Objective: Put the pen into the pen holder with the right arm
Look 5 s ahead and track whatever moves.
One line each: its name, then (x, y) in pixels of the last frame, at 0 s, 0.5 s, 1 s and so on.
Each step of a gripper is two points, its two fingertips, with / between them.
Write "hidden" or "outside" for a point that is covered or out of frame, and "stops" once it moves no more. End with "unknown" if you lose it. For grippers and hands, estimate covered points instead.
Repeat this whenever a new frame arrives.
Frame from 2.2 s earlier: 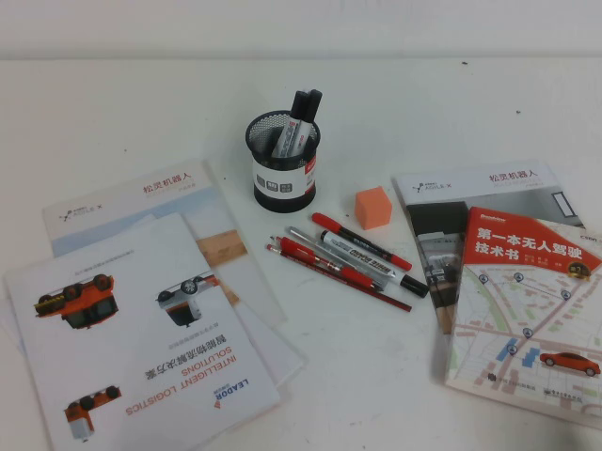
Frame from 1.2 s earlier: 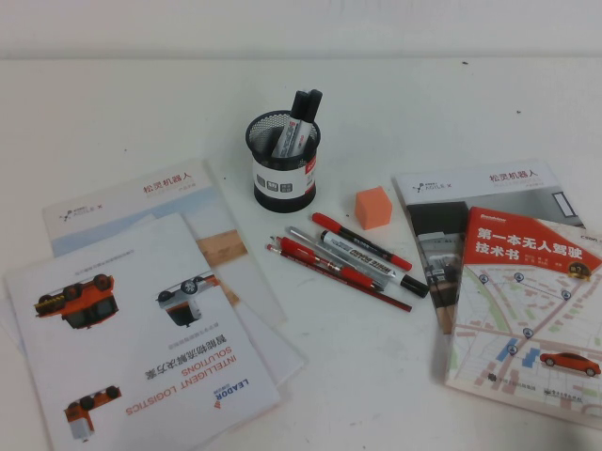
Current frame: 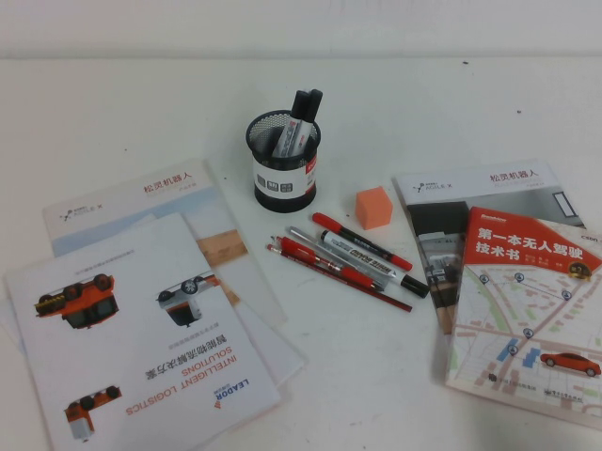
red retractable pen: (325, 263) (325, 263) (325, 263) (325, 263) (325, 263) (325, 263) (326, 265) (322, 262) (307, 243) hidden hidden
robot's right gripper: outside outside (575, 255)/(575, 255) (423, 270)/(423, 270) (330, 272)/(343, 248) (335, 301)/(345, 277) (341, 291)/(350, 267) (341, 291)/(347, 278) (322, 252)/(325, 247) (222, 178)/(227, 175) (192, 81)/(199, 72)

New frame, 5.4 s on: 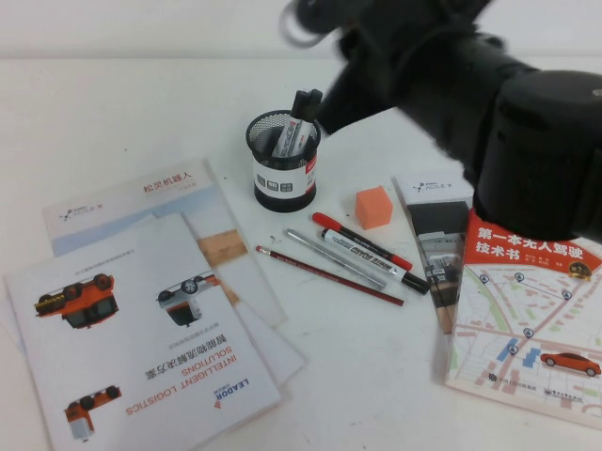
red retractable pen: hidden (501, 8) (270, 39) hidden hidden (331, 20) (329, 42) (299, 51) (281, 64) (274, 93) (265, 134)
robot's right gripper: (339, 28)/(347, 21) (475, 24)/(484, 23) (248, 61)/(253, 51) outside (309, 17)/(317, 12) (301, 30)/(309, 25) (335, 17)/(344, 18) (280, 88)/(287, 85) (270, 79)/(276, 76) (268, 106)/(280, 103) (278, 33)/(286, 33)

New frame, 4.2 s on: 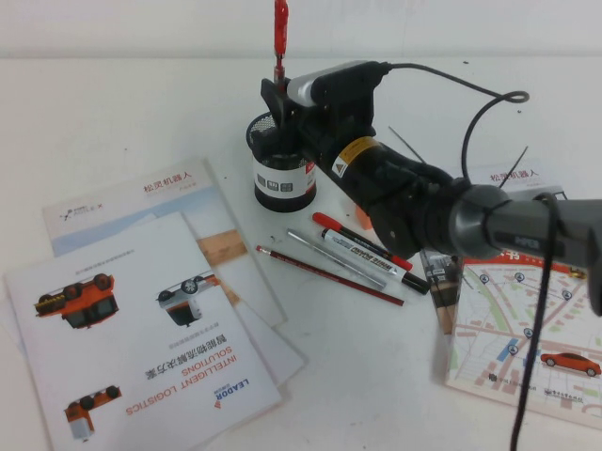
red retractable pen: (279, 69) (271, 110) (265, 134) stops
robot's right gripper: (270, 87)/(276, 85) (269, 105)/(299, 99) outside (371, 18)/(371, 18) (415, 174)/(415, 174) (506, 216)/(506, 216) outside outside outside outside outside

